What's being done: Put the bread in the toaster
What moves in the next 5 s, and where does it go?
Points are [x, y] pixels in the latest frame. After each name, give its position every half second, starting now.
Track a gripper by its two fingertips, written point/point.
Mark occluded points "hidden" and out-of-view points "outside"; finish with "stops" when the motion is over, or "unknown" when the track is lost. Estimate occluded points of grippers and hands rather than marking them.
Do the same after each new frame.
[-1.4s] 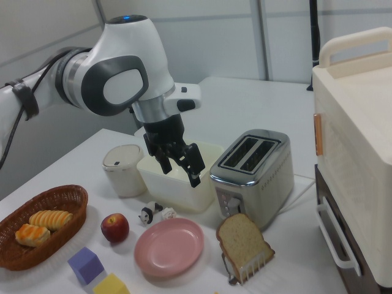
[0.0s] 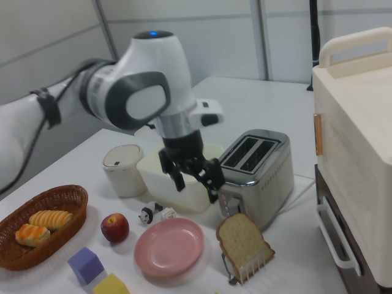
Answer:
slice of bread: [244, 247] [244, 247] [245, 247] [246, 247] [246, 236] [243, 211] [240, 185] [236, 161] [233, 137] [232, 127] [233, 129]
gripper: [214, 200]/[184, 190] [238, 218]/[207, 208] [242, 228]/[212, 219] [238, 233]/[219, 228] [247, 233]/[242, 231] [245, 215]/[240, 214] [234, 175]/[229, 174] [232, 128]/[228, 127] [227, 120]/[224, 119] [224, 125]/[220, 124] [226, 127]/[223, 126]

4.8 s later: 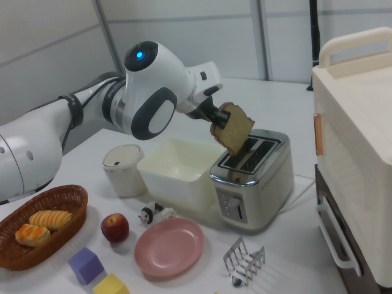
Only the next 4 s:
slice of bread: [232, 128] [234, 130] [235, 132] [235, 128] [234, 127] [233, 137] [234, 145] [241, 151] [246, 156]
gripper: [224, 125]/[221, 124] [226, 132]/[223, 131] [224, 132]/[220, 130] [224, 121]/[220, 119] [227, 122]/[223, 122] [225, 132]/[222, 132] [231, 138]/[215, 134] [233, 143]/[205, 136] [208, 164]/[181, 157]

